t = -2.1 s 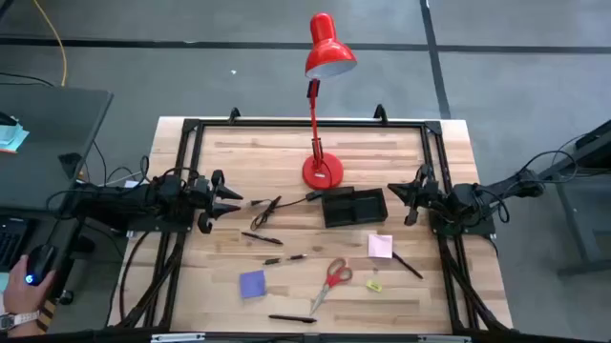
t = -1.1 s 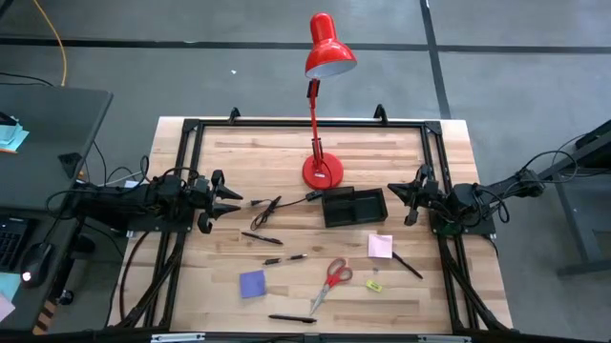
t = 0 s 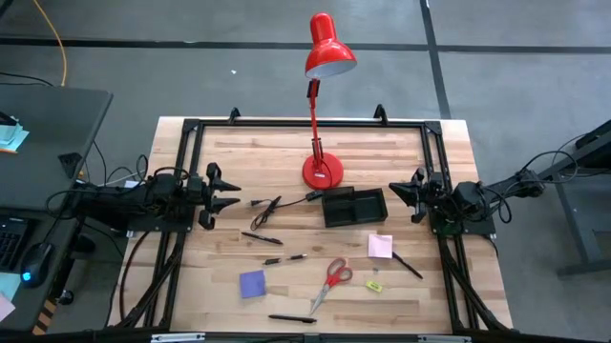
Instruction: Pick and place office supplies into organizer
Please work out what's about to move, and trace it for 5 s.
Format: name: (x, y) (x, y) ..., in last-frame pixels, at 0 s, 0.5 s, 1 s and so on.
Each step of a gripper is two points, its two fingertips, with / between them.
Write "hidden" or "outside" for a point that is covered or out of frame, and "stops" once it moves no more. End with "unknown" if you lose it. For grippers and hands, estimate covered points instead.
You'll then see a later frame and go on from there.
pink sticky note pad: (380, 246) (380, 246) (380, 246) (380, 246) (380, 246) (380, 246) (380, 246) (380, 246) (380, 242) (377, 232) (373, 223)
robot's right gripper: (388, 185)/(388, 185) (387, 192)/(387, 190) (351, 203)/(354, 190) (353, 235)/(357, 225) (380, 251)/(383, 242) (380, 262)/(383, 252) (382, 260)/(385, 251) (381, 259)/(383, 252) (384, 253)/(385, 252) (379, 241)/(379, 241) (374, 231)/(374, 231)

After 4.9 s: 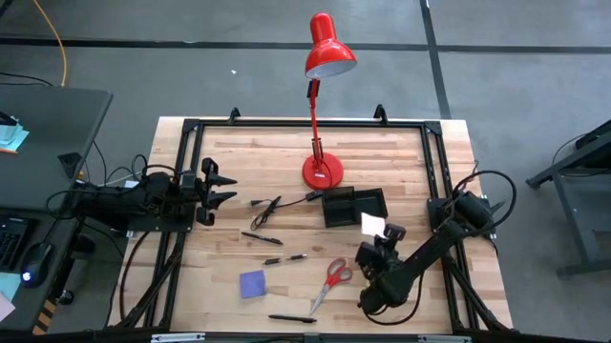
pink sticky note pad: (373, 225) (373, 216) (372, 208) (370, 209) stops
robot's left gripper: (238, 182)/(237, 192) (238, 182)/(237, 192) (237, 182)/(237, 192) (237, 182)/(237, 192) (238, 182)/(237, 192) (238, 183)/(237, 192) (242, 197)/(240, 207) (243, 214)/(239, 223) (244, 227)/(242, 239) (251, 268)/(250, 278) (252, 289)/(251, 299)
robot's right gripper: (375, 234)/(375, 234) (372, 220)/(372, 220) (376, 216)/(376, 216) (372, 217)/(372, 216) (372, 219)/(373, 211) (353, 225)/(357, 216) (330, 226)/(336, 217) (331, 224)/(337, 216) (329, 219)/(335, 211) (338, 227)/(343, 219) (339, 234)/(344, 227)

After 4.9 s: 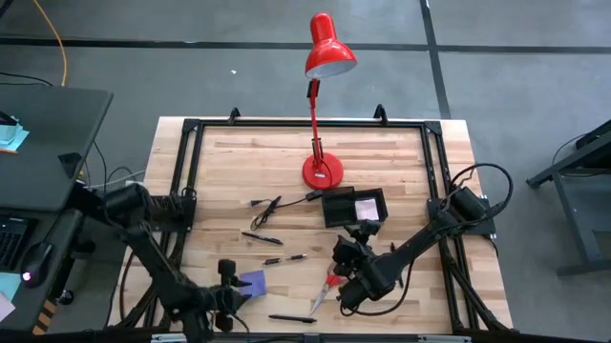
purple sticky note pad: (252, 284) (252, 284) (252, 284) (253, 281) (254, 277) (257, 274) (261, 274) (272, 265) (303, 252) (339, 246) (353, 252)
robot's left gripper: (252, 285)/(251, 295) (249, 291)/(248, 301) (252, 291)/(251, 301) (254, 286)/(253, 296) (254, 289)/(254, 290) (258, 286)/(258, 286) (262, 284)/(262, 284) (274, 279)/(274, 279) (304, 264)/(304, 264) (345, 244)/(345, 244) (355, 249)/(355, 249)
robot's right gripper: (339, 234)/(344, 226) (337, 234)/(342, 226) (336, 237)/(341, 230) (337, 239)/(341, 231) (337, 240)/(342, 233) (339, 248)/(344, 241) (341, 250)/(345, 243) (343, 277)/(348, 269) (384, 326)/(386, 315) (383, 328)/(386, 316) (376, 320)/(379, 309)

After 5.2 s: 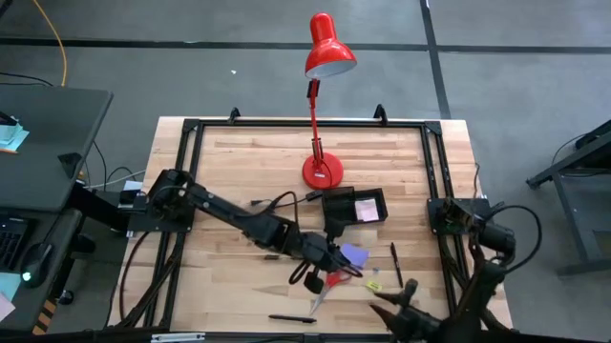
purple sticky note pad: (353, 256) (345, 270) (343, 274) (343, 276) (345, 274) (358, 260) (364, 250) (361, 232) (369, 225) (378, 221) (374, 210)
robot's left gripper: (350, 262)/(350, 262) (339, 280)/(339, 280) (340, 285)/(340, 285) (340, 285)/(340, 285) (337, 276)/(336, 278) (324, 276)/(320, 289) (312, 281)/(307, 294) (294, 272)/(289, 284) (291, 279)/(285, 291) stops
robot's right gripper: (369, 301)/(372, 292) (362, 289)/(365, 281) (355, 283)/(358, 275) (352, 283)/(354, 276) (352, 279)/(352, 279) (366, 262)/(366, 262) (369, 256)/(369, 256) (365, 232)/(365, 232) (369, 232)/(369, 232) (394, 225)/(394, 225) (385, 207)/(385, 207)

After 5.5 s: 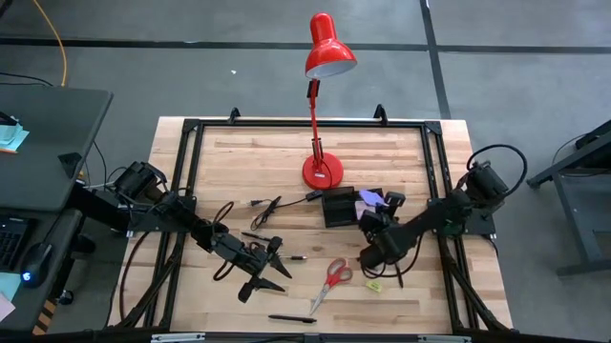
purple sticky note pad: (371, 198) (370, 199) (368, 207) stops
robot's left gripper: (291, 280)/(285, 291) (291, 280)/(285, 291) (291, 280)/(285, 291) (291, 279)/(285, 291) (292, 275)/(287, 287) (294, 267)/(290, 279) stops
robot's right gripper: (376, 203)/(376, 203) (377, 204)/(377, 204) (373, 209)/(376, 201) (370, 218)/(372, 208) (375, 207)/(378, 200) (377, 244)/(381, 236) (372, 266)/(376, 258) (375, 270)/(381, 259) (376, 274)/(382, 263) (374, 281)/(379, 270) (348, 310)/(349, 297)

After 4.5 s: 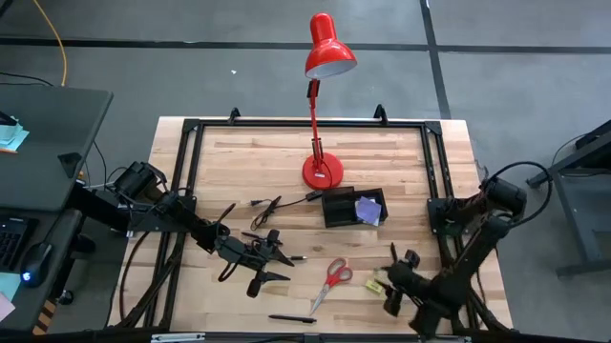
robot's right gripper: (374, 281)/(379, 270) (348, 310)/(349, 297) (363, 280)/(363, 269) (372, 274)/(372, 265) (373, 274)/(374, 266) (372, 273)/(373, 265) (375, 270)/(377, 262) (368, 272)/(370, 263) (374, 271)/(377, 263) stops

